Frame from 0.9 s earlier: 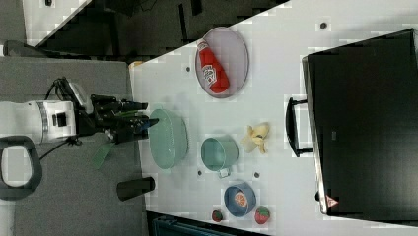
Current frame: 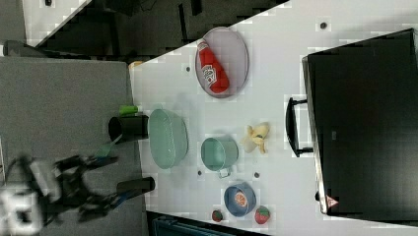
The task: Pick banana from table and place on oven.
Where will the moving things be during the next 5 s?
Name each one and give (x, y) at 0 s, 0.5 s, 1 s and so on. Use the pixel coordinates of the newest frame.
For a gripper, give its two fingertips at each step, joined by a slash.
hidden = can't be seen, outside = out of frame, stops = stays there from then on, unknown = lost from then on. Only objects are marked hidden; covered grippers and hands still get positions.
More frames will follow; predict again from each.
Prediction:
peeled plush banana: (257, 137) (257, 137) (257, 137) (257, 137) (257, 137) (256, 136) (248, 137) (186, 137) (219, 140) (280, 144) (328, 146)
black two-finger gripper: (118, 159)/(127, 197) (189, 146)/(201, 174) (224, 129)/(238, 151) (234, 127)/(248, 146) (245, 131)/(257, 146) (248, 133)/(256, 143) (241, 137)/(246, 143) (177, 136)/(181, 143) (209, 140)/(214, 147) (269, 146)/(274, 152) (308, 145)/(321, 157)

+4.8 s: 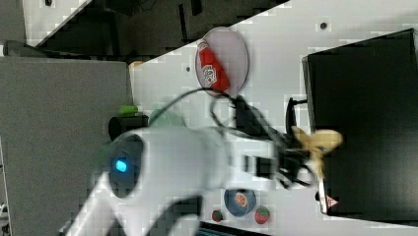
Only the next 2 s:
peeled plush banana: (316, 146) (345, 145) (351, 142) (348, 137) (346, 134)
black two-finger gripper: (305, 149)/(310, 156) (314, 139)/(336, 160) (262, 138)/(286, 167) (186, 142)/(205, 174) (123, 145)/(137, 181)

